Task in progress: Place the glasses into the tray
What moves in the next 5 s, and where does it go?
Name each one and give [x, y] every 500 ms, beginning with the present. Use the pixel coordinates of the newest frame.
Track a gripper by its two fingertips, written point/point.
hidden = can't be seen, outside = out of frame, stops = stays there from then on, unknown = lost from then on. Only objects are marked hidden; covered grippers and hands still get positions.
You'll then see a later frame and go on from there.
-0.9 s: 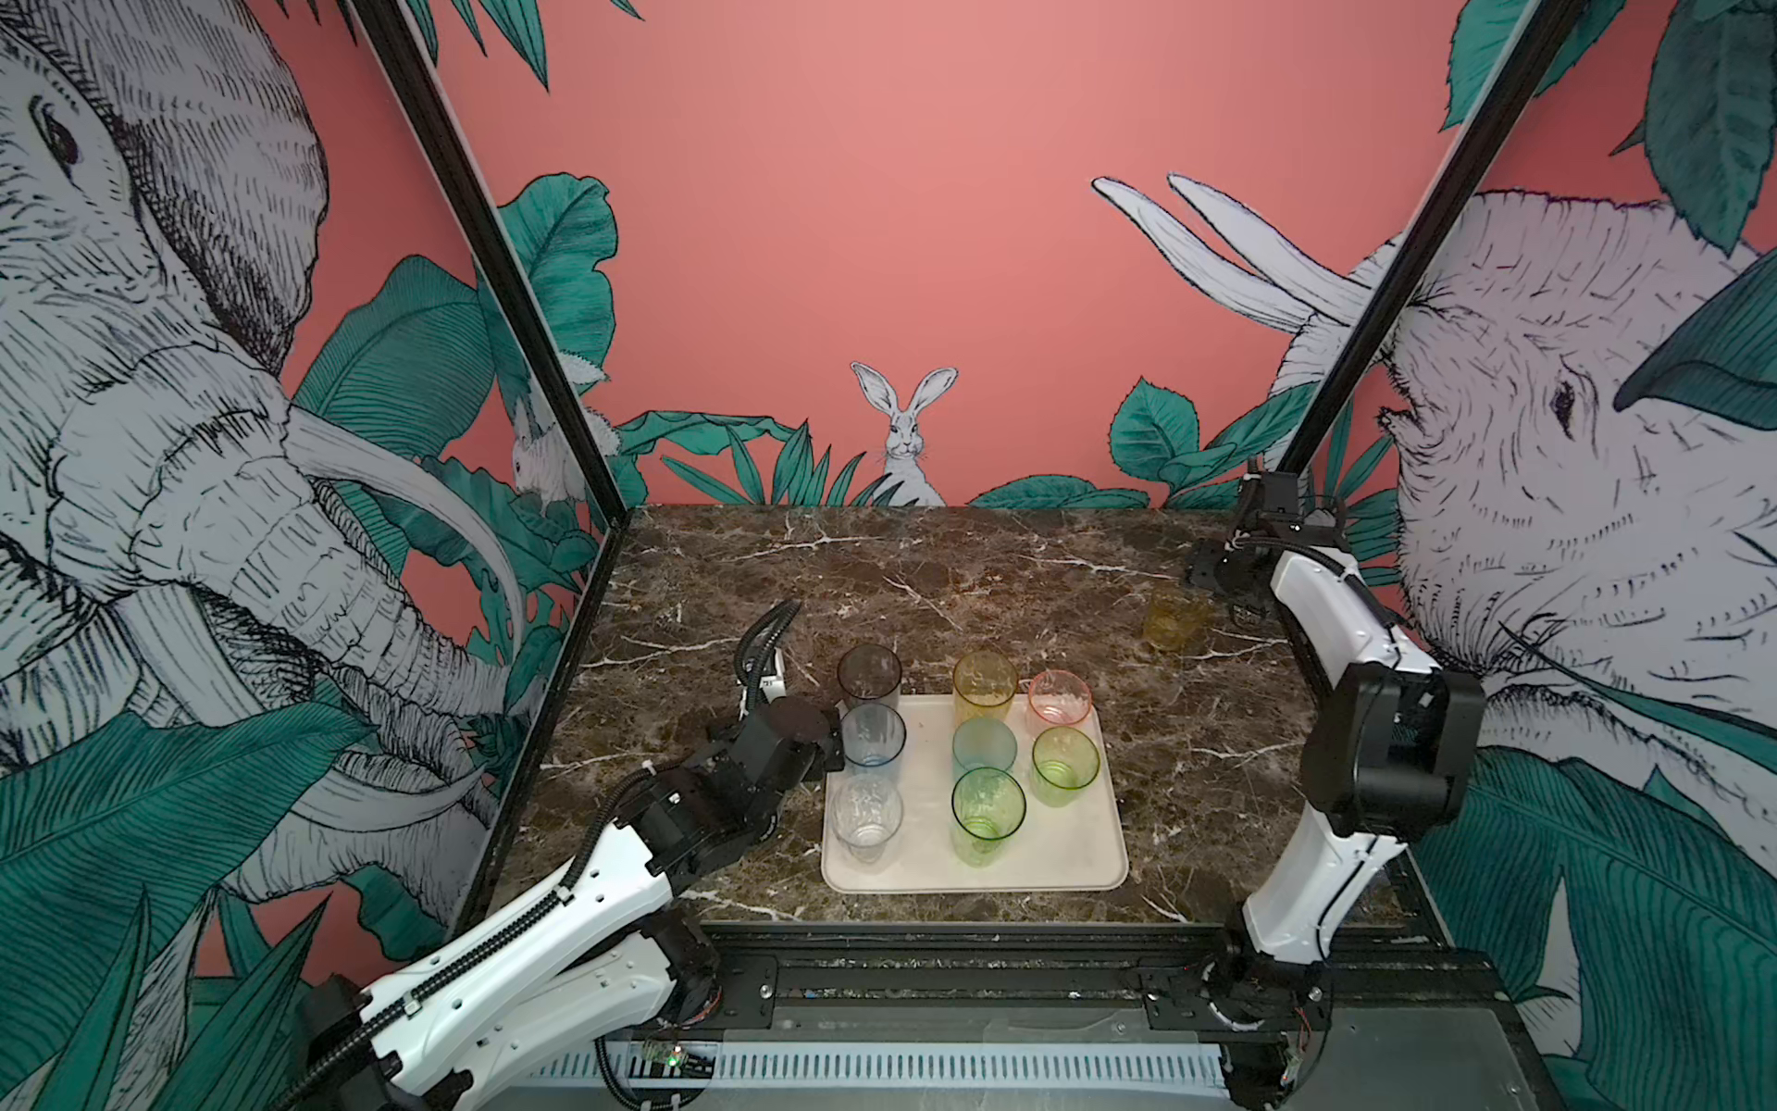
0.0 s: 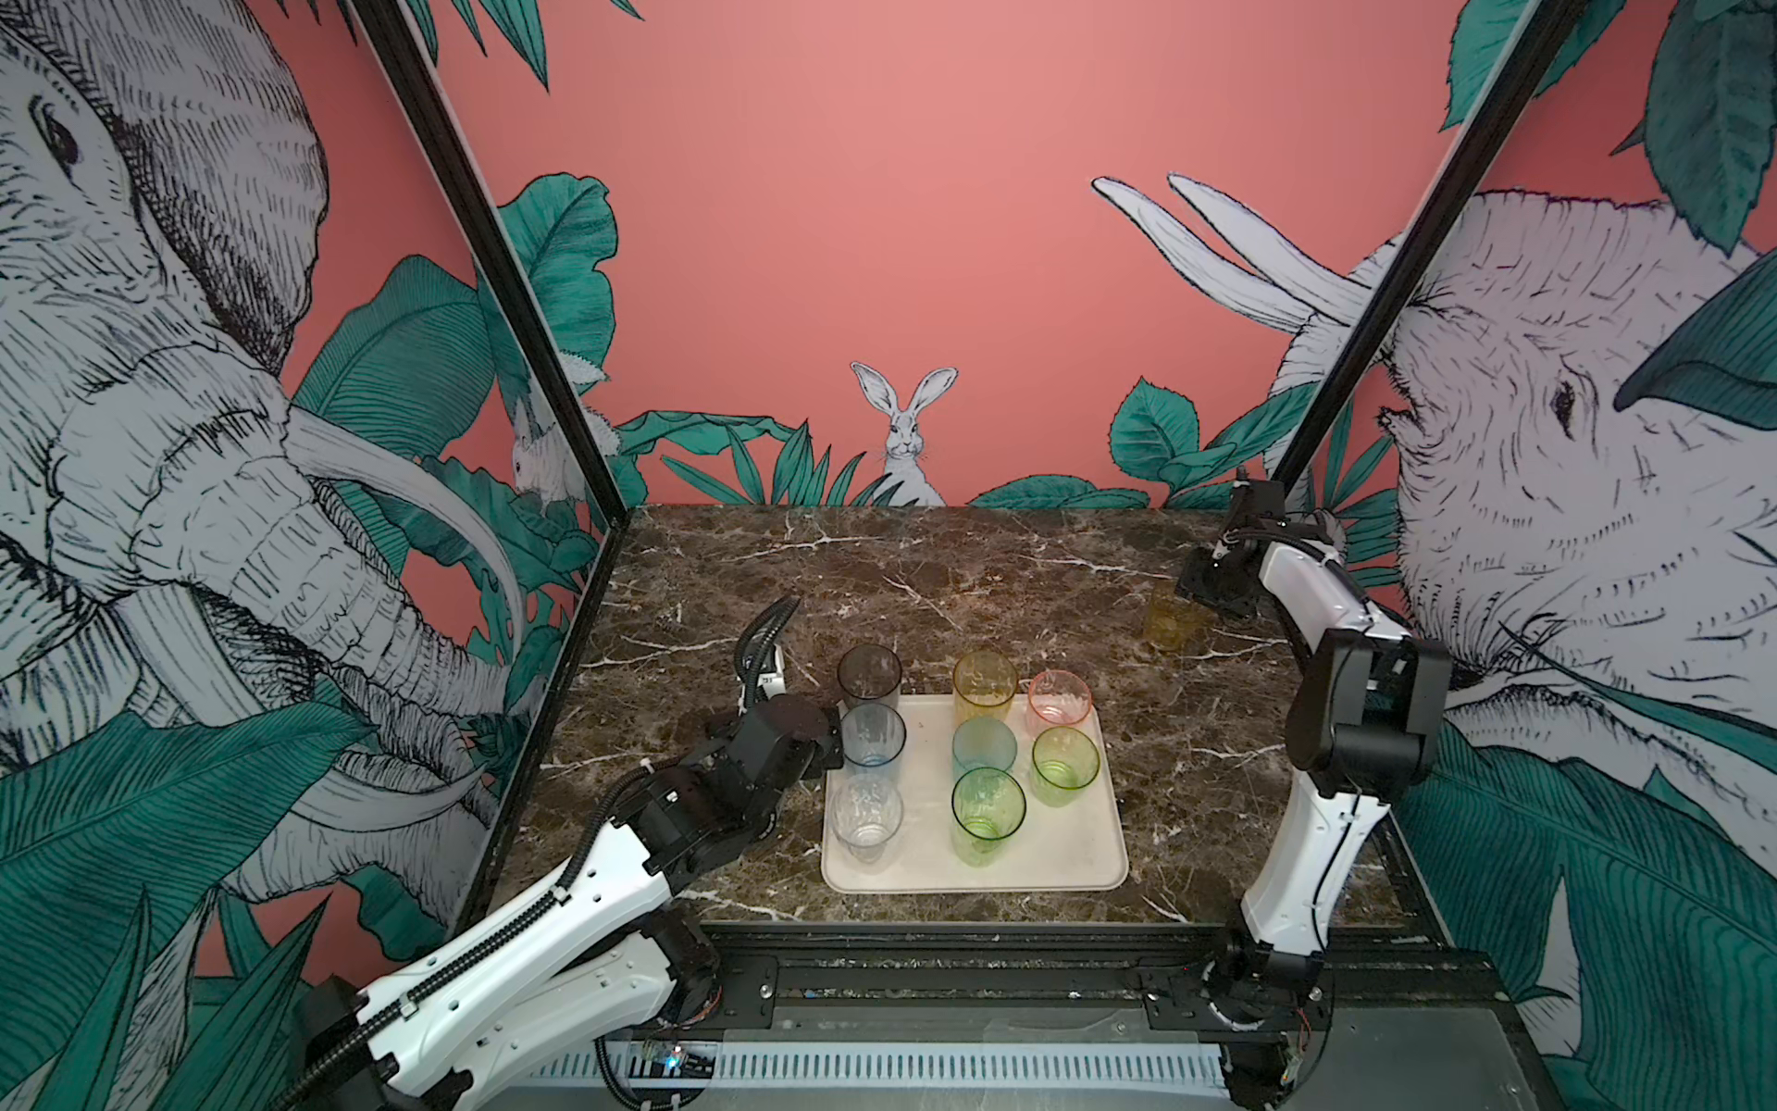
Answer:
short amber glass: [1174, 619] [1174, 619] [1172, 617] [1161, 611] [1158, 600] [1153, 612] [1144, 631] [1135, 664] [1129, 739] [1117, 794] [1114, 820]
robot's right gripper: [1173, 584]/[1201, 600] [1173, 592]/[1198, 607] [1177, 602]/[1191, 610] [1175, 609]/[1178, 611] [1174, 600]/[1176, 601] [1189, 585]/[1192, 587] [1180, 608]/[1182, 610] [1153, 663]/[1156, 664] [1148, 737]/[1151, 737] [1136, 788]/[1139, 788] [1127, 814]/[1130, 814]

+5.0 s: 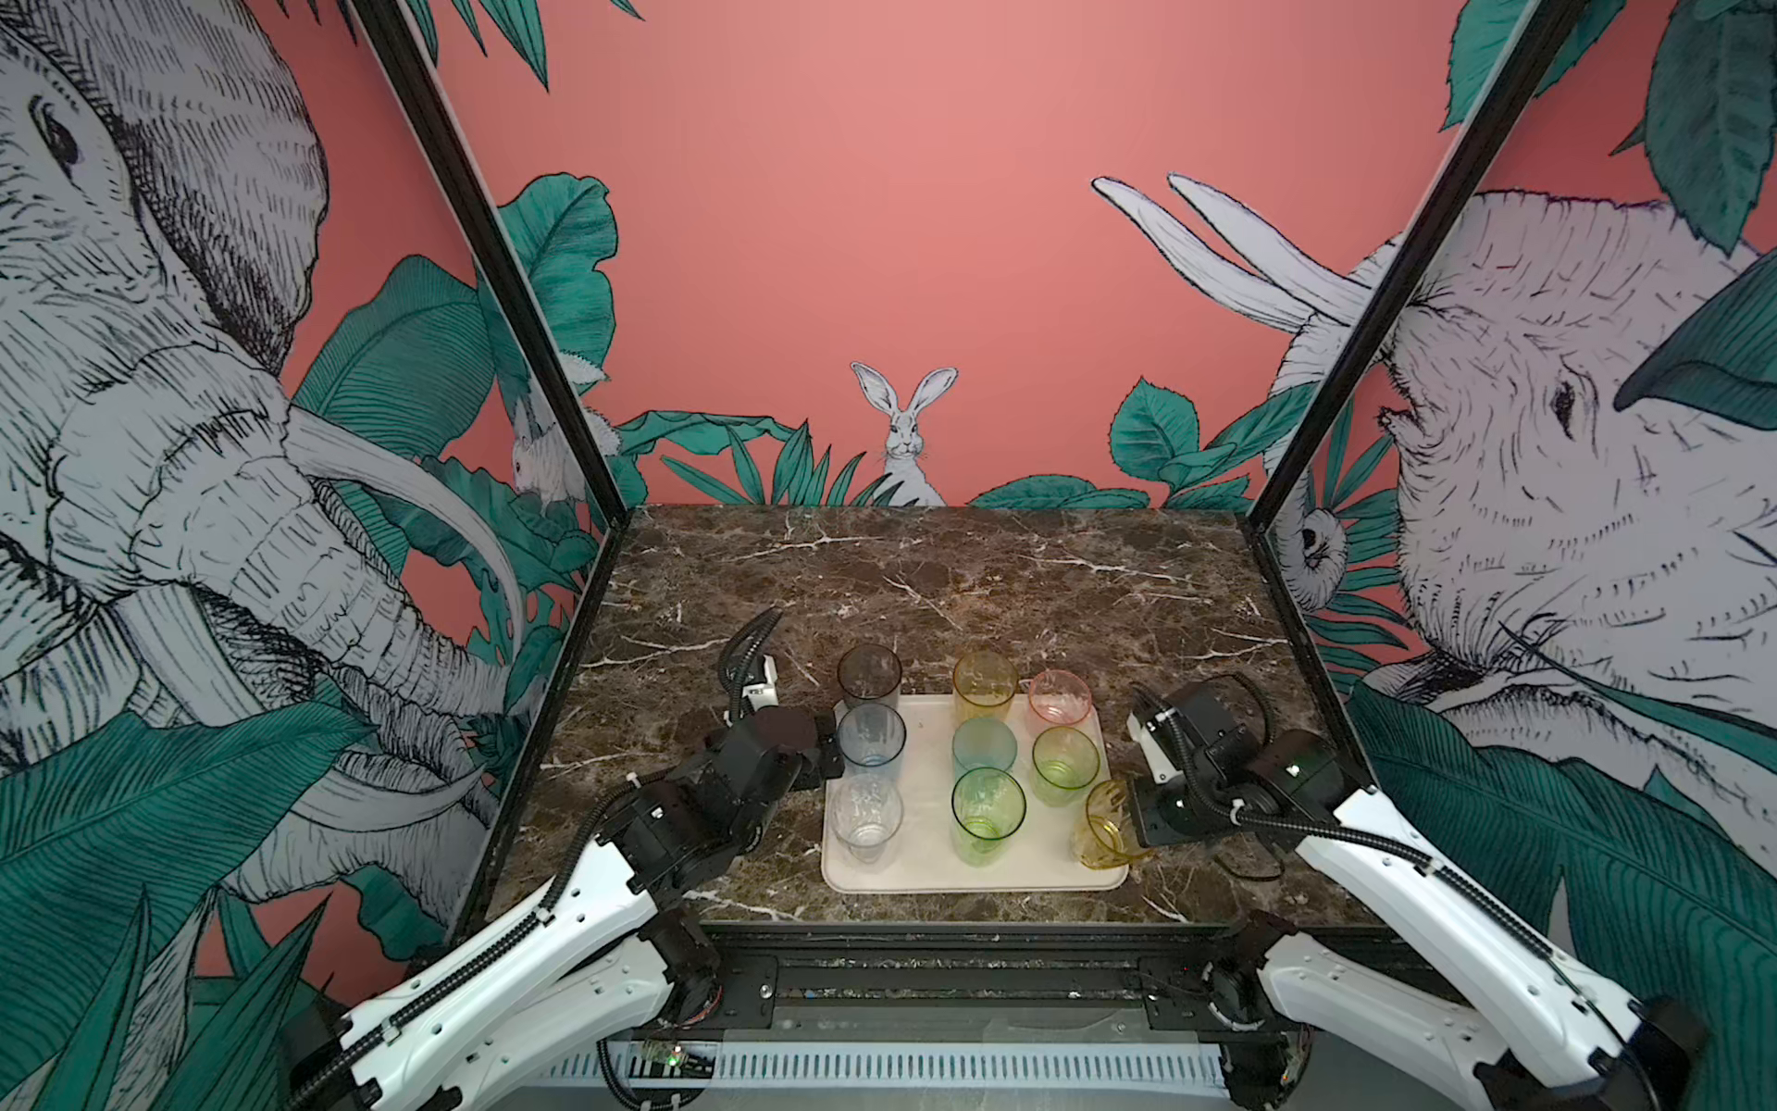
robot's left gripper: [759, 727]/[833, 717] [762, 731]/[835, 721] [761, 733]/[835, 724] [761, 734]/[835, 725] [767, 736]/[840, 727] [756, 701]/[835, 695] [737, 639]/[821, 646] [677, 597]/[760, 594] [668, 642]/[741, 642] [662, 668]/[733, 663] [673, 656]/[743, 655]
robot's right gripper: [1127, 816]/[1130, 816] [1108, 819]/[1111, 819] [1095, 820]/[1098, 820] [1088, 823]/[1092, 822] [1073, 822]/[1100, 819] [1081, 772]/[1114, 767] [1089, 693]/[1147, 676] [1117, 627]/[1197, 617] [1161, 652]/[1235, 659] [1164, 667]/[1233, 676] [1146, 666]/[1212, 672]

